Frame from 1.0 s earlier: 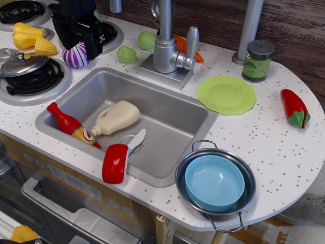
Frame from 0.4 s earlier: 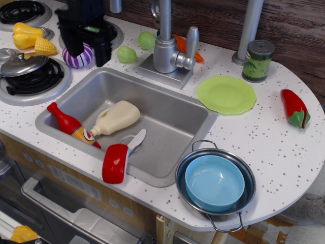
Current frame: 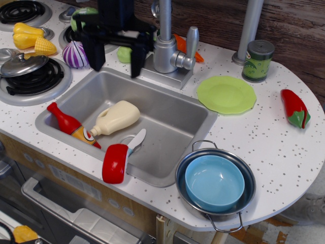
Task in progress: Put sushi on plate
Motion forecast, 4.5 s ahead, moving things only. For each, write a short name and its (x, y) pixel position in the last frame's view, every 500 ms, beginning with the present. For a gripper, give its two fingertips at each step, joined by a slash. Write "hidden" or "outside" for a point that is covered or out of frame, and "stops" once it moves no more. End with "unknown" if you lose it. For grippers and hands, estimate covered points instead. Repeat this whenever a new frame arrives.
red and white toy sushi: (115, 164) (115, 164) (115, 164) (115, 164) (111, 164) (109, 162) (106, 155) (139, 106) (191, 78) (206, 81)
black robot gripper: (97, 71)/(135, 77) (102, 120)/(143, 125) (96, 151)/(136, 154) (93, 157)/(130, 161) (90, 159)/(126, 164) (93, 163)/(125, 169) (93, 157)/(120, 165) (126, 107)/(152, 118) (178, 79)/(201, 91) (194, 82)/(215, 93)

